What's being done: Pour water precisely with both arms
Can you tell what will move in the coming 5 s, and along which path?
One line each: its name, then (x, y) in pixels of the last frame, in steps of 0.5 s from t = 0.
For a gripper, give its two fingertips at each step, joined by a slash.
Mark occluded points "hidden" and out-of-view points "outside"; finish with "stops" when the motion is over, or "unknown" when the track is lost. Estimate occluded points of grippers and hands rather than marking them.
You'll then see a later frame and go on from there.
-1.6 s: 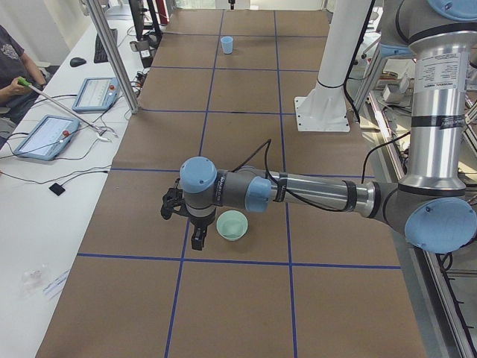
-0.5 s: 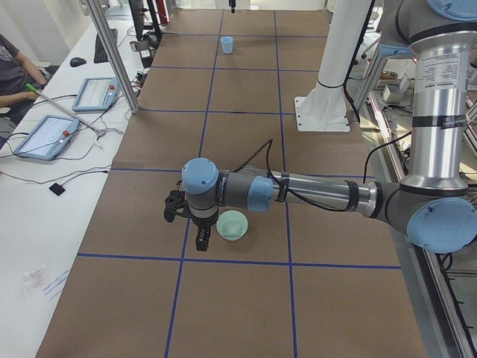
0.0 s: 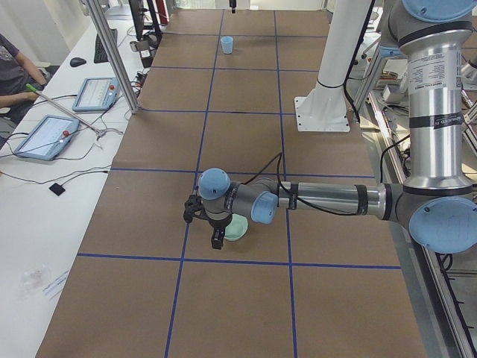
pale green bowl: (232, 225) (232, 225) (232, 225) (232, 225) (227, 217) (229, 176) (232, 131) (234, 106) (237, 107) stops
robot's left gripper: (220, 244)/(225, 221) (226, 255)/(230, 232) (228, 252)/(230, 229) (229, 249)/(231, 230) (227, 235)/(227, 233) (219, 187)/(219, 186) (228, 132)/(228, 131) (238, 110)/(238, 110) (240, 111)/(240, 110) (240, 112)/(239, 112) (239, 114)/(238, 104)

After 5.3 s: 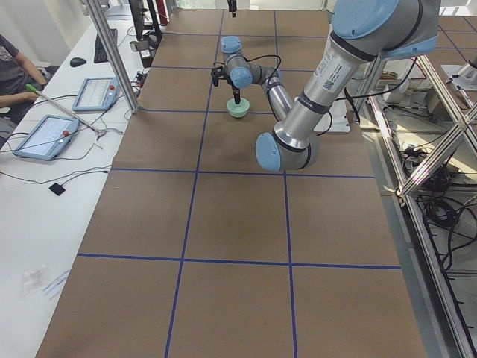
robot's left gripper: (237, 104)/(236, 90) (236, 99)/(233, 84) (230, 100)/(227, 86) stops
robot's right gripper: (234, 18)/(231, 13) (234, 26)/(229, 22) (238, 37)/(232, 32) (240, 37)/(234, 32) (241, 41)/(234, 36) (240, 44)/(233, 38) (237, 45)/(230, 39) (234, 47)/(227, 41) (231, 48)/(225, 42) stops

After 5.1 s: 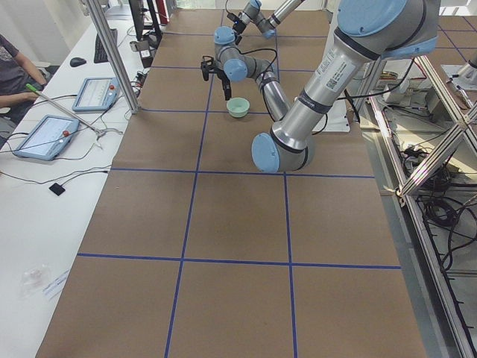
light blue cup: hidden hidden hidden (217, 48) (228, 62) (238, 76) (241, 85) (241, 88) stops
robot's left gripper: (227, 100)/(225, 85) (226, 99)/(223, 84) (217, 95)/(214, 80) (204, 126)/(204, 109) (196, 155)/(199, 137) (193, 165)/(197, 146) (193, 169)/(197, 150) stops
robot's right gripper: (229, 49)/(223, 44) (228, 49)/(223, 45) (222, 49)/(217, 45) (216, 53)/(211, 48) (230, 69)/(224, 63) (244, 85)/(237, 78) (248, 91)/(240, 84) (248, 94)/(239, 87) (248, 95)/(238, 88) (248, 93)/(238, 86) (248, 91)/(238, 84)

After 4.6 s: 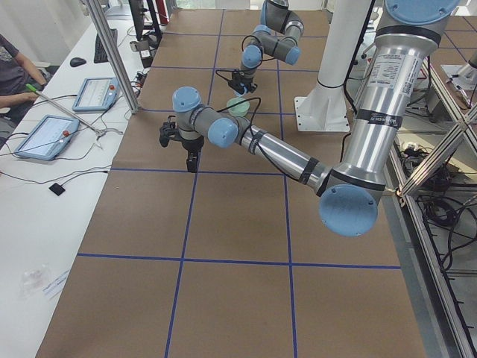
light blue cup: (240, 90) (240, 90) (238, 85) (234, 71) (230, 57) (228, 45) (229, 39) (232, 40) (233, 41) stops
robot's right gripper: (248, 91)/(238, 85) (248, 91)/(238, 84) (248, 92)/(239, 85) (244, 88)/(236, 81) (233, 63)/(227, 56) (230, 46)/(225, 41) (231, 44)/(227, 40) (234, 44)/(229, 41) (236, 44)/(230, 40) (237, 46)/(231, 42) (238, 46)/(232, 43)

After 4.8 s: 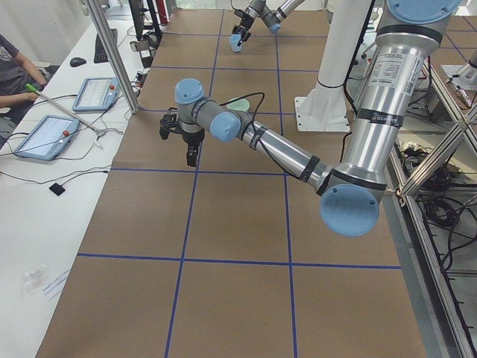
robot's left gripper: (193, 166)/(197, 147) (193, 166)/(197, 146) (194, 166)/(197, 146) (194, 165)/(197, 146) (195, 161)/(198, 142) (217, 138)/(217, 121) (237, 121)/(237, 107) (239, 118)/(239, 105) (239, 121)/(238, 109) (239, 119)/(239, 114) (236, 110)/(236, 110)
robot's right gripper: (238, 46)/(232, 43) (239, 47)/(232, 42) (241, 46)/(233, 41) (244, 43)/(236, 38) (250, 39)/(242, 34) (252, 32)/(245, 28) (240, 23)/(235, 19) (226, 18)/(223, 13) (219, 10)/(215, 5) stops

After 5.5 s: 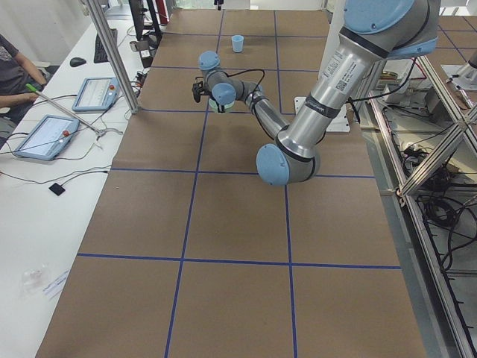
pale green bowl: (221, 103) (222, 151) (223, 196) (223, 201) (224, 207) (224, 212) stops
robot's left gripper: (223, 114)/(223, 114) (222, 167)/(222, 167) (223, 207)/(223, 207) (223, 219)/(223, 219) (220, 223)/(221, 213) (206, 217)/(210, 195) (195, 234)/(202, 209) (200, 243)/(204, 217) (199, 239)/(203, 213) (201, 238)/(209, 213) (203, 237)/(210, 212)
robot's right gripper: (219, 11)/(215, 6) (217, 10)/(214, 5) (218, 10)/(214, 5) (218, 10)/(214, 4) (218, 10)/(214, 4) (220, 10)/(217, 5) (223, 9)/(220, 4) (226, 11)/(224, 5) (231, 11)/(230, 5) stops

